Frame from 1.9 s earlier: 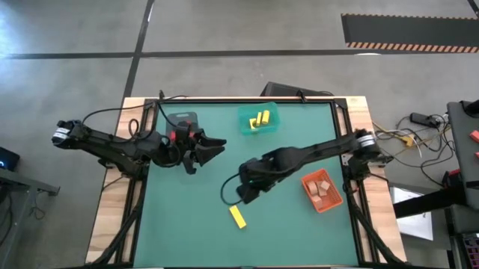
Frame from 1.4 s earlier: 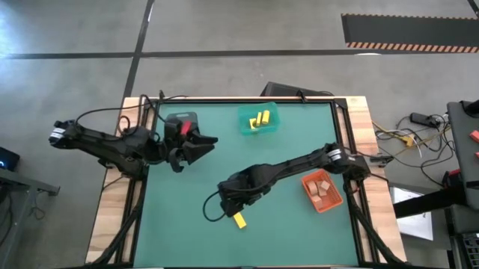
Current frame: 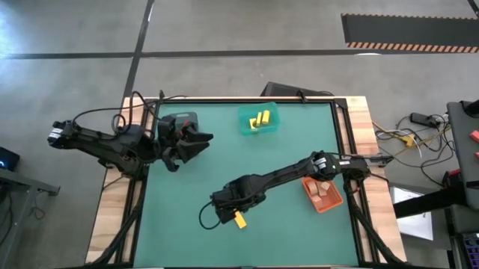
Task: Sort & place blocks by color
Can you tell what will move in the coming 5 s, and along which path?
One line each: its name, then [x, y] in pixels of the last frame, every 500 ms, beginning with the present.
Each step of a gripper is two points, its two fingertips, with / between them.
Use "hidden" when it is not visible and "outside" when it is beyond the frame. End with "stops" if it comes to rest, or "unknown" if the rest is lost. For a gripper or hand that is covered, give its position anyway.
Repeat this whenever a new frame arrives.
yellow rectangular block: [237, 217] [241, 216] [244, 215] [246, 214] [246, 214] [248, 210] [257, 199] [261, 171] [255, 130] [253, 116] [250, 119]
robot's left gripper: [213, 137]/[209, 143] [208, 134]/[204, 141] [209, 134]/[204, 141] [209, 134]/[205, 140] [209, 134]/[205, 141] [209, 134]/[205, 140] [208, 129]/[205, 135] [206, 120]/[204, 125] [204, 115]/[204, 119] [205, 112]/[205, 116] [203, 109]/[204, 112]
robot's right gripper: [233, 213]/[245, 207] [235, 219]/[245, 213] [240, 218]/[250, 212] [244, 214]/[253, 208] [243, 213]/[249, 209] [243, 213]/[247, 210] [255, 199]/[259, 195] [259, 175]/[262, 171] [250, 125]/[253, 122] [254, 110]/[257, 108] [248, 117]/[252, 115]

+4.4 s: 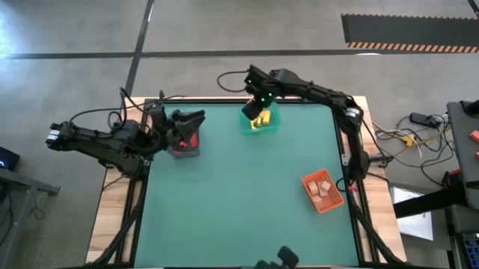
yellow rectangular block: [254, 115] [251, 119] [246, 121] [245, 122] hidden [245, 122] stops
robot's left gripper: [205, 112]/[204, 116] [203, 109]/[204, 113] [203, 107]/[204, 110] [203, 111]/[206, 115] [201, 146]/[201, 154] [193, 155]/[193, 156] [194, 160]/[194, 161] [185, 158]/[185, 159] [186, 160]/[186, 161] [188, 162]/[188, 163] [189, 163]/[189, 164]
robot's right gripper: [254, 109]/[257, 106] [248, 117]/[252, 115] [247, 116]/[253, 113] [246, 113]/[251, 109] [236, 133]/[237, 126] [248, 145]/[250, 140] [263, 153]/[263, 145] [286, 148]/[286, 140] [303, 150]/[302, 141] [307, 153]/[307, 144] [302, 156]/[301, 148]

